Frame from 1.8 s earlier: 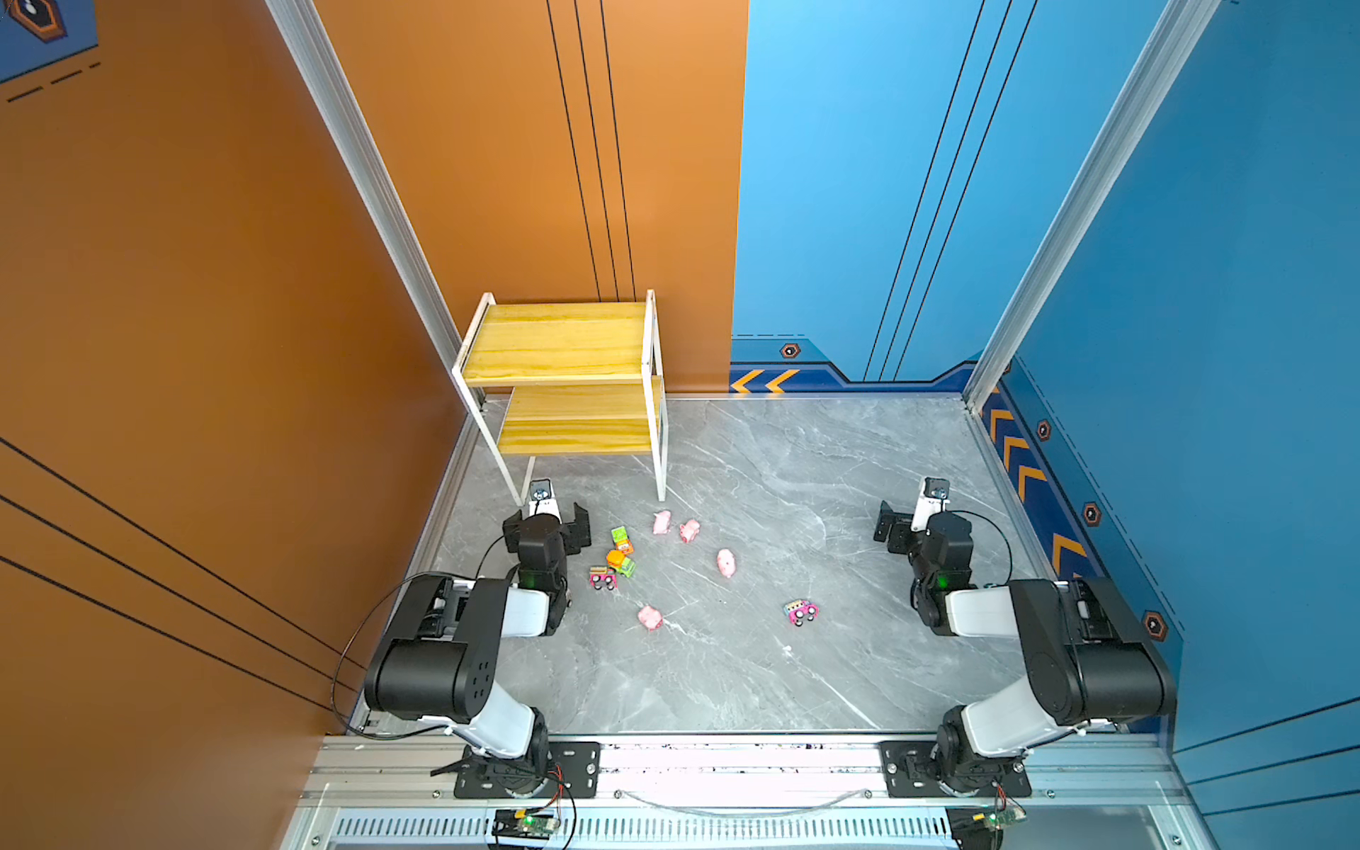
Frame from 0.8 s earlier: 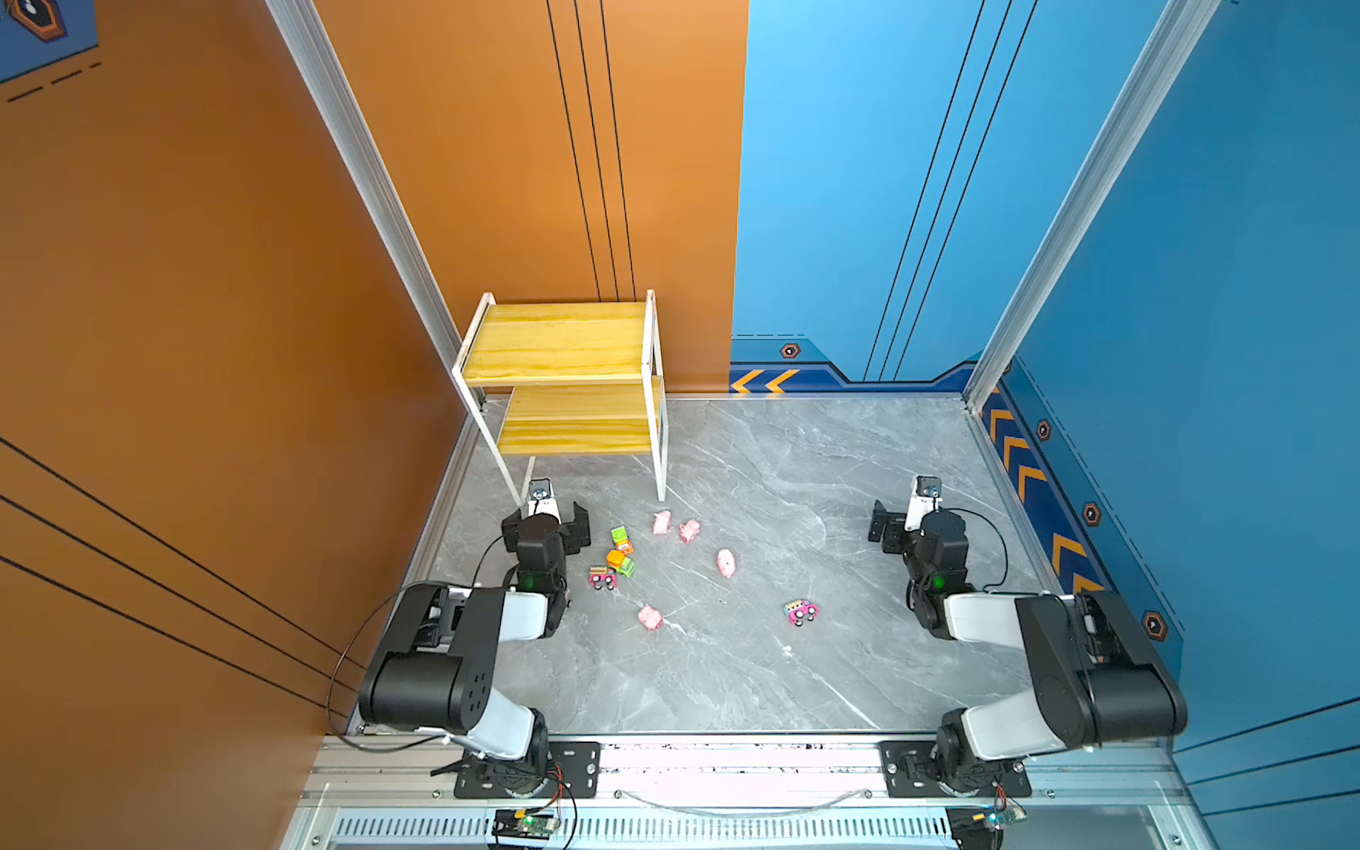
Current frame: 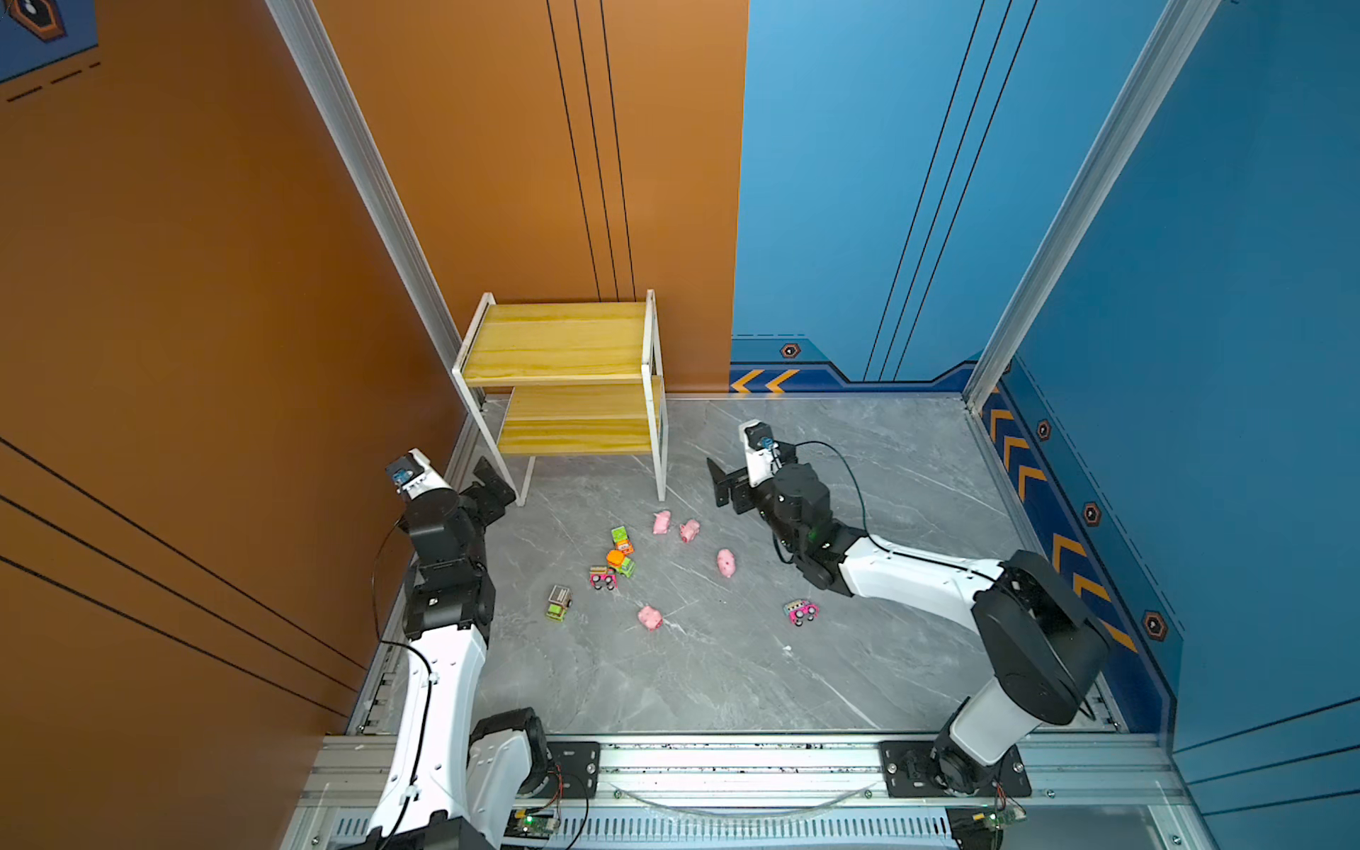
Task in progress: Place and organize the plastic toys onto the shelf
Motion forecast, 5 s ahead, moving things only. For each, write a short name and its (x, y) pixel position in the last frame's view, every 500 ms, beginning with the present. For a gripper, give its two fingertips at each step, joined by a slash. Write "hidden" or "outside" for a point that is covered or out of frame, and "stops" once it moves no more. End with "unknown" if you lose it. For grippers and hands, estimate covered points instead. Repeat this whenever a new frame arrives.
two-tier wooden shelf with white frame: (567, 387) (567, 387) (567, 387) (567, 387) (569, 387) (595, 385) (677, 386) (719, 382) (729, 378) (736, 378) (743, 378)
robot's left gripper: (432, 494)/(484, 461) (417, 479)/(436, 443) (432, 432)/(437, 400) (476, 414)/(481, 384) (514, 400)/(521, 374) (544, 394)/(551, 370) (619, 412)/(631, 390) (652, 393)/(666, 372) (664, 382)/(678, 361) (678, 386)/(696, 367) (576, 397)/(613, 372)
robot's right gripper: (709, 460)/(758, 440) (676, 469)/(725, 447) (695, 475)/(745, 456) (704, 478)/(754, 459) (710, 482)/(761, 463) (719, 485)/(771, 466) (771, 475)/(824, 467) (827, 466)/(880, 467) (828, 475)/(880, 475) (839, 468)/(889, 474) (802, 496)/(851, 493)

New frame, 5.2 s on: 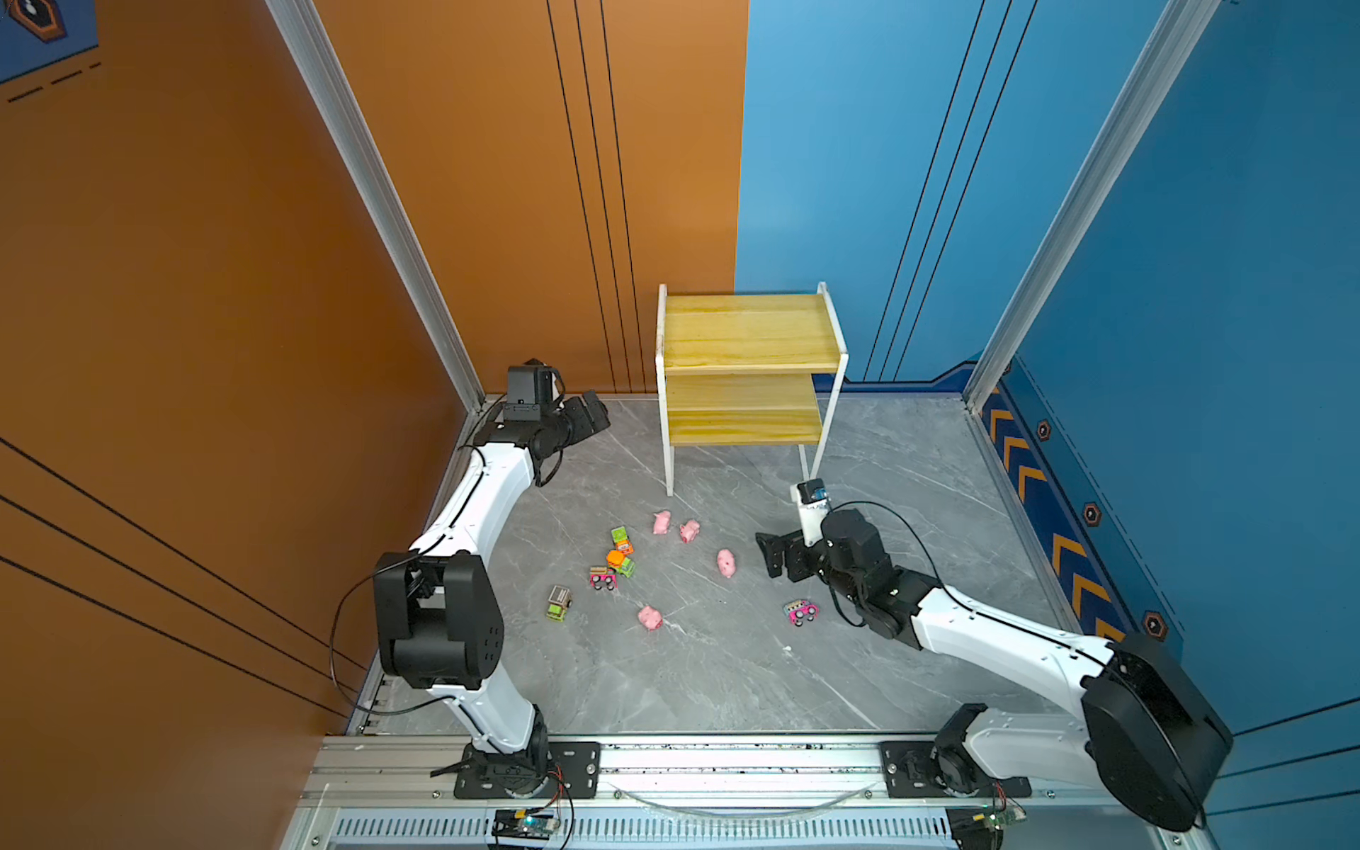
pink toy pig: (648, 618) (648, 618) (648, 618) hidden hidden hidden (751, 557) hidden (848, 584) stops
robot's left gripper: (561, 431)/(605, 409) (546, 517)/(596, 498) (547, 542)/(598, 525) (552, 542)/(602, 525) (550, 540)/(601, 523) (553, 540)/(603, 523) (582, 537)/(632, 528) (641, 518)/(692, 524) stops
robot's right gripper: (757, 538)/(803, 520) (709, 583)/(746, 551) (665, 633)/(688, 592) (647, 633)/(664, 594) (648, 626)/(657, 602) (669, 600)/(676, 588) (750, 565)/(762, 559) (831, 565)/(844, 568) (838, 578)/(853, 585) (859, 557)/(879, 568) (848, 552)/(868, 556)

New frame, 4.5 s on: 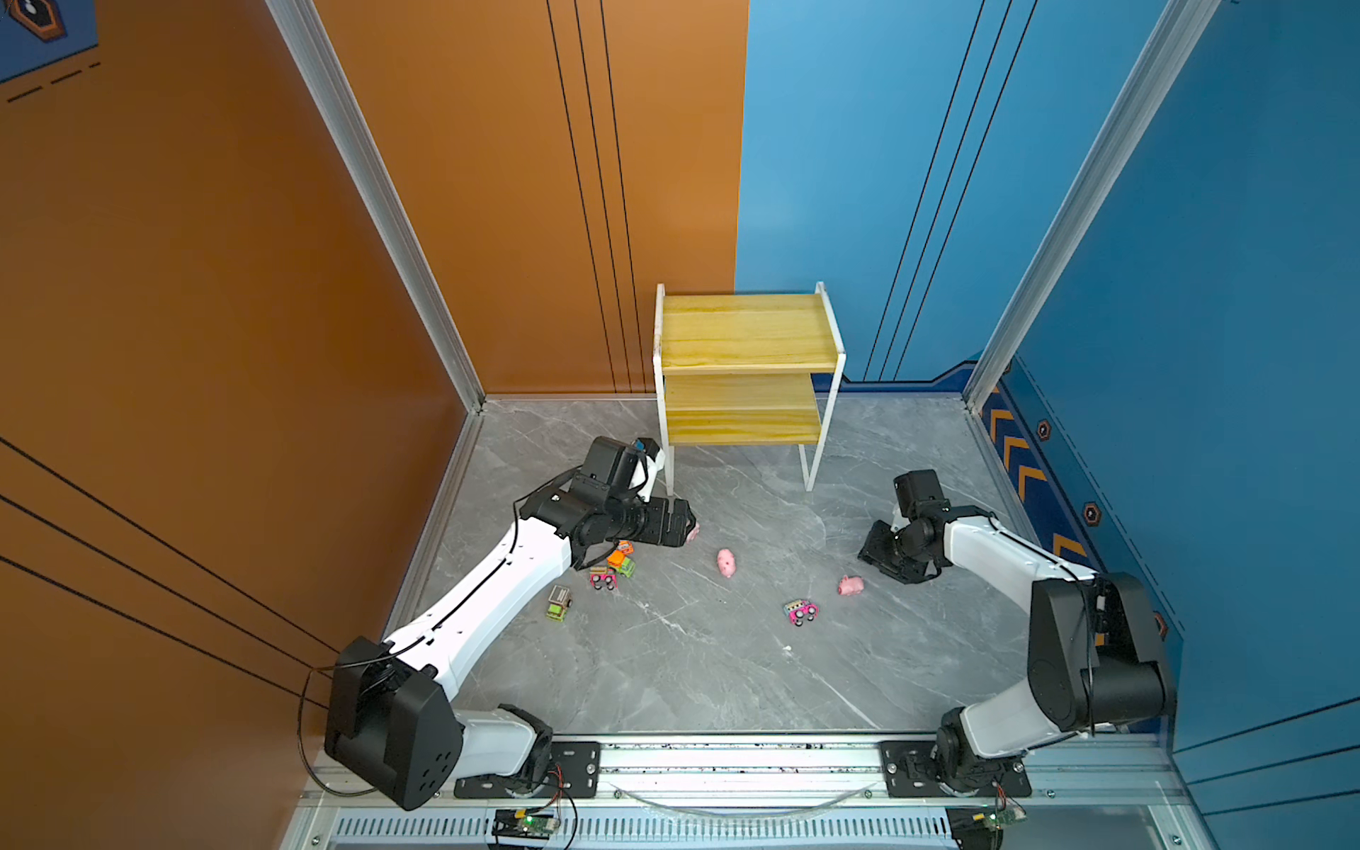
pink toy pig: (850, 584) (850, 584) (850, 584) hidden hidden hidden (850, 599) (850, 599) (844, 590) (822, 555) (818, 556)
robot's right gripper: (859, 557)/(879, 568) (848, 552)/(868, 556) (841, 564)/(856, 567) (842, 585)/(855, 586) (847, 603)/(861, 605) (849, 603)/(870, 608) (852, 582)/(878, 604) (853, 581)/(872, 608) (856, 587)/(864, 598) (815, 536)/(823, 539) (809, 544)/(822, 544)

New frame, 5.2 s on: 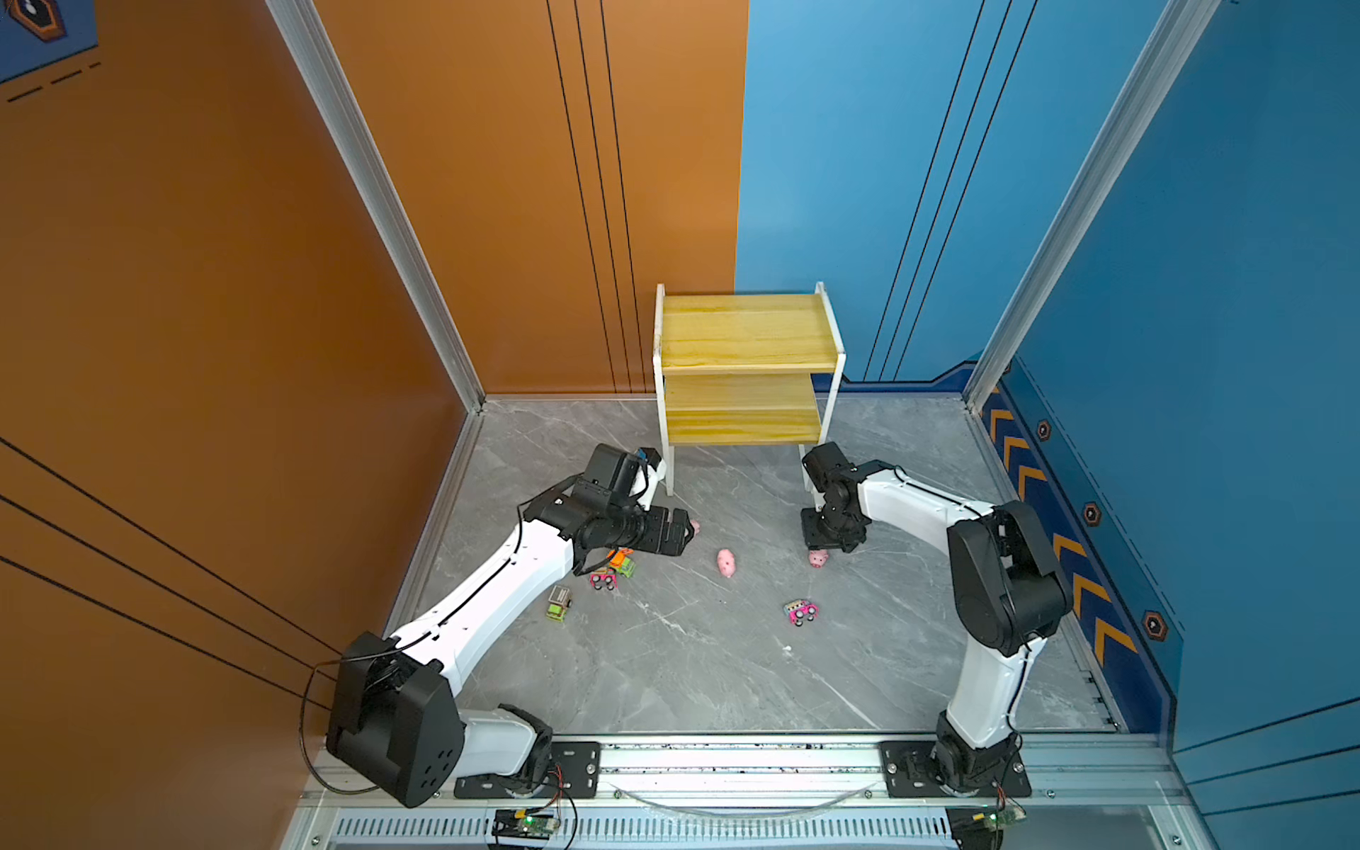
pink toy pig: (816, 557) (816, 557) hidden hidden hidden hidden hidden (716, 448) (688, 432) (677, 419) (674, 421)
robot's left gripper: (643, 525)/(691, 533) (648, 525)/(697, 536) (655, 530)/(705, 548) (654, 530)/(704, 548) (652, 529)/(702, 547) (641, 523)/(692, 537) (627, 516)/(678, 524) (584, 503)/(635, 497) stops
robot's right gripper: (810, 544)/(830, 543) (797, 541)/(840, 542) (809, 555)/(850, 564) (805, 552)/(836, 560) (808, 546)/(827, 551) (806, 539)/(816, 541) (774, 485)/(784, 484) (705, 455)/(715, 453) (683, 434)/(692, 432) (673, 420)/(683, 418) (674, 417)/(684, 416)

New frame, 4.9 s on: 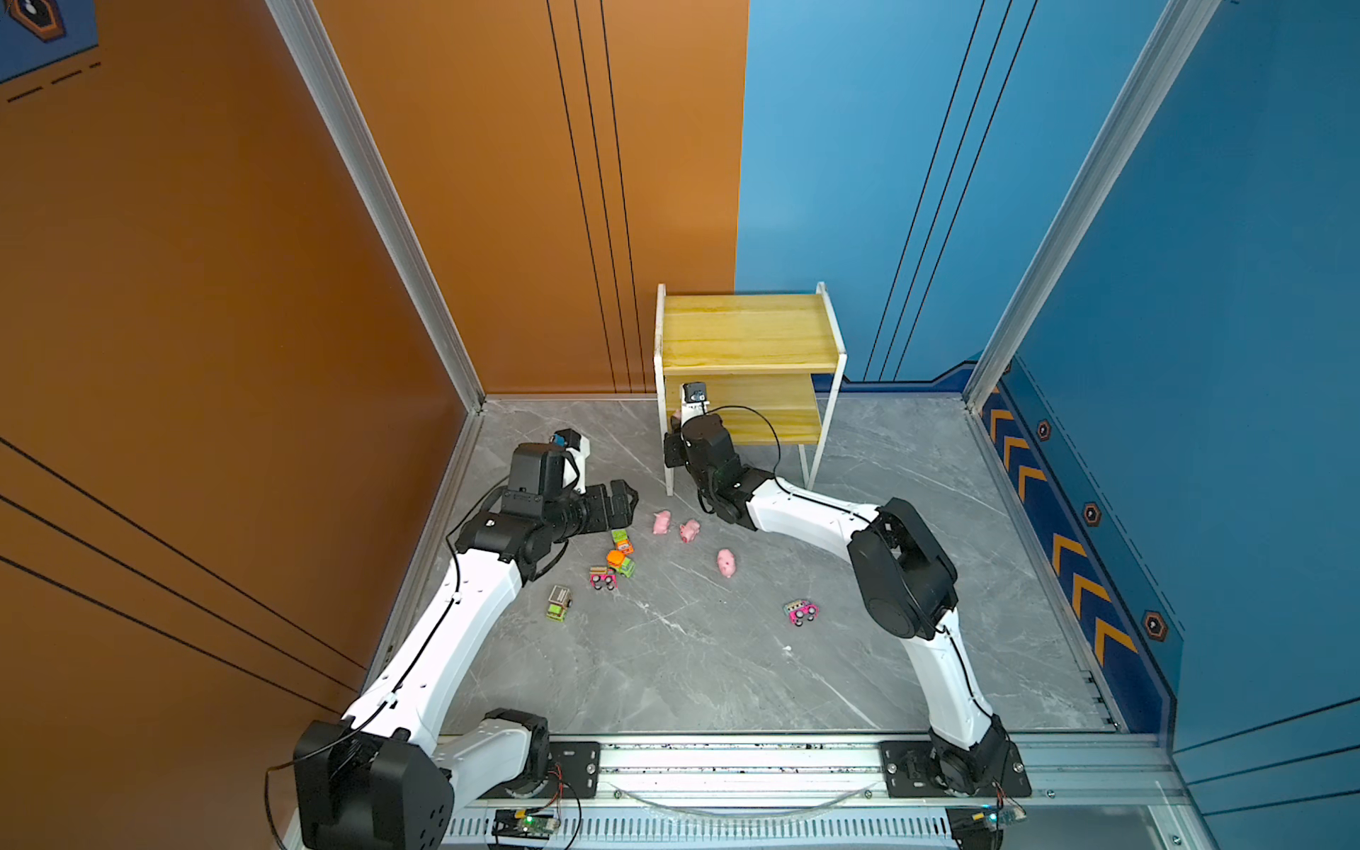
robot's right gripper: (673, 418)/(683, 416) (667, 415)/(686, 412) (671, 418)/(705, 411) (708, 463)/(740, 453) (731, 523)/(757, 515) (707, 543)/(731, 534) (678, 524)/(698, 518) (691, 524)/(710, 520) (709, 537)/(727, 533) (716, 521)/(736, 517) (688, 521)/(719, 523)

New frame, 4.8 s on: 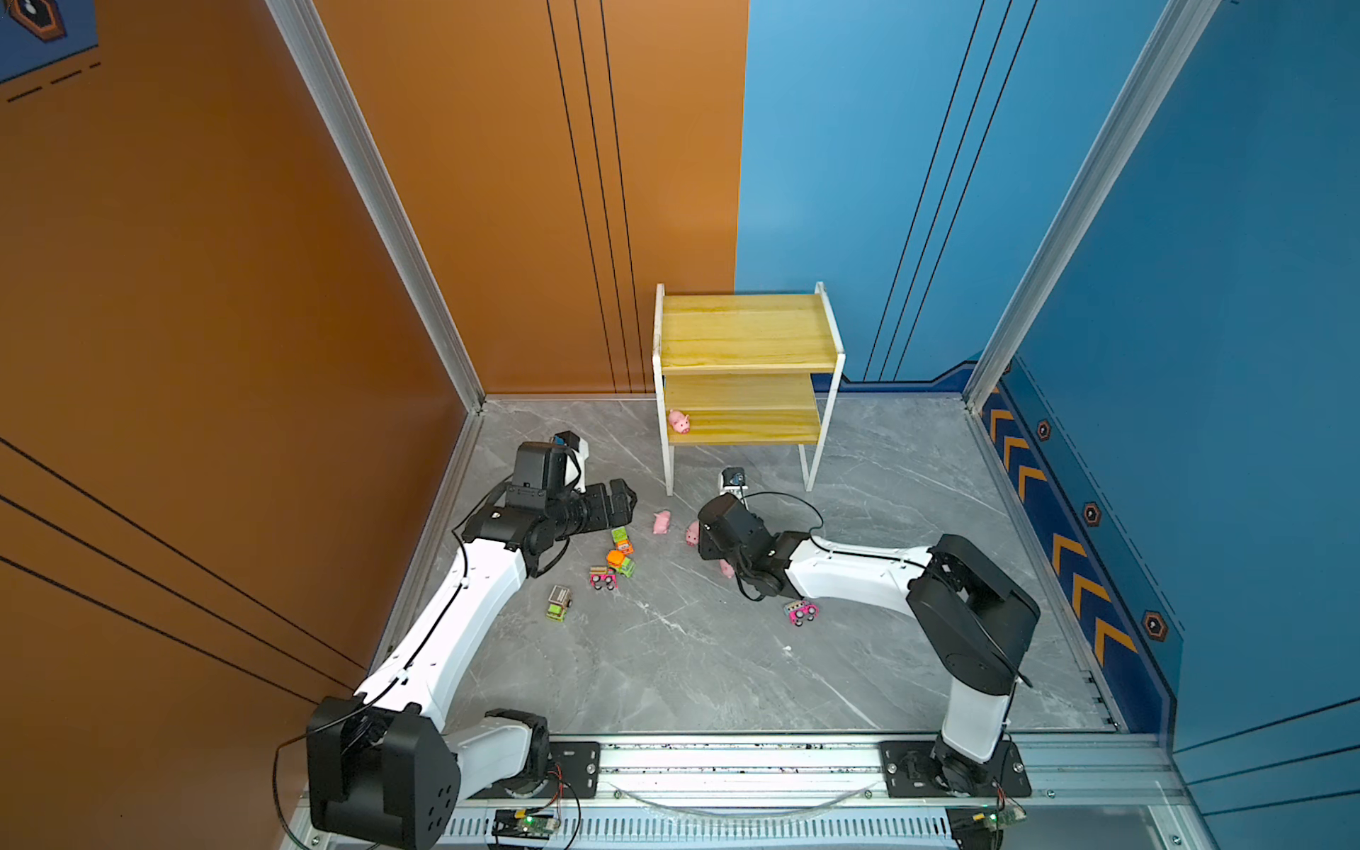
pink toy pig: (693, 531) hidden hidden hidden hidden hidden hidden hidden hidden (763, 540) (765, 540)
robot's right gripper: (702, 521)/(729, 520) (681, 522)/(713, 528) (681, 529)/(710, 534) (683, 524)/(708, 530) (690, 522)/(702, 524) (693, 542)/(704, 539) (724, 532)/(735, 527) (754, 539)/(765, 535) (752, 534)/(780, 525) (747, 551)/(775, 545) (758, 550)/(783, 547)

